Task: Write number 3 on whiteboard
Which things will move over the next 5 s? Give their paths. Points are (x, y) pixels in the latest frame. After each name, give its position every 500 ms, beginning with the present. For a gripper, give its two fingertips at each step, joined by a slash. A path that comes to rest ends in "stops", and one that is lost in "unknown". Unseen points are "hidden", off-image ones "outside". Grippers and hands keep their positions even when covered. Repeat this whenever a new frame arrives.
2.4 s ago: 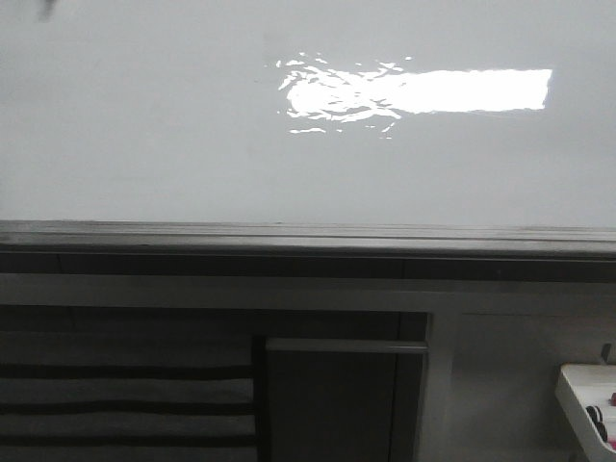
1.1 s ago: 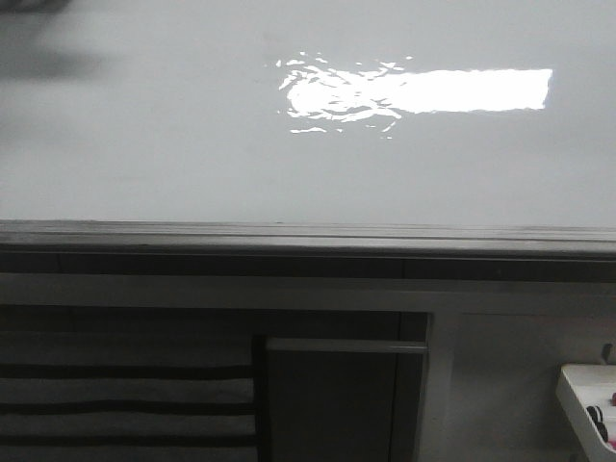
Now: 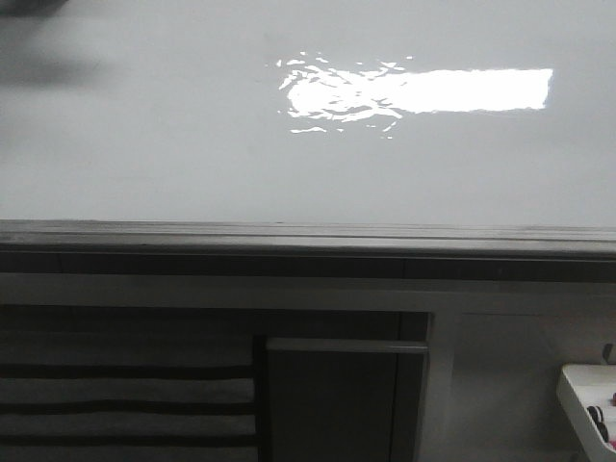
black whiteboard marker with taped red magnet: hidden hidden hidden hidden hidden hidden hidden hidden hidden (375, 9) (517, 27)
left gripper: outside outside (110, 5)/(117, 0) (112, 6)/(123, 1) (116, 9)/(131, 2) (117, 10)/(135, 3) (117, 11)/(134, 3) (120, 12)/(135, 4) (123, 13)/(137, 4) outside outside

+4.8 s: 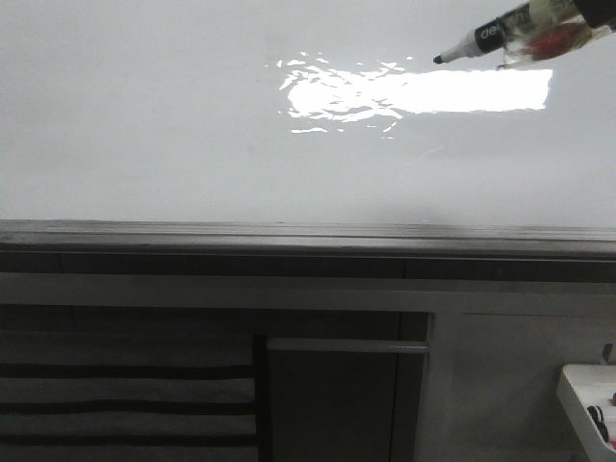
black whiteboard marker with taped red magnet: (537, 24) (478, 33) (419, 41) (361, 44) (311, 24) (272, 10) (261, 16) (207, 5) (212, 6) (217, 7) (218, 7)
right gripper: (585, 15)/(608, 21) (514, 21)/(538, 27) (442, 26)/(468, 32) (385, 31)/(412, 37) outside outside (341, 8)/(356, 2) outside outside outside outside

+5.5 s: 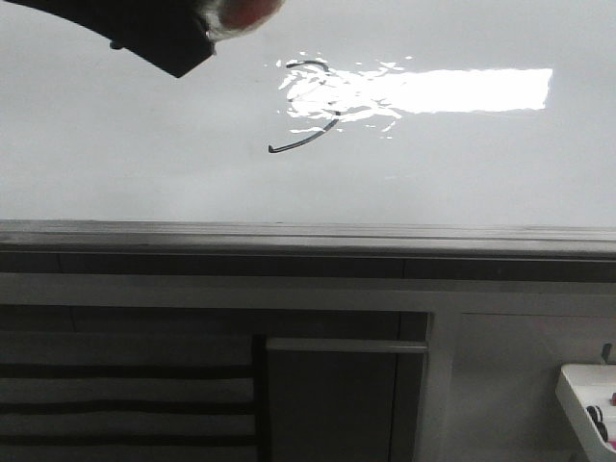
black whiteboard marker with taped red magnet: (216, 7) (117, 7) (33, 40) (32, 61) (39, 62) (46, 63) (51, 64) stops
left gripper: (194, 64)/(206, 42) (114, 53)/(121, 33) (40, 85)/(29, 24) (46, 108)/(50, 60) outside outside outside outside outside outside outside

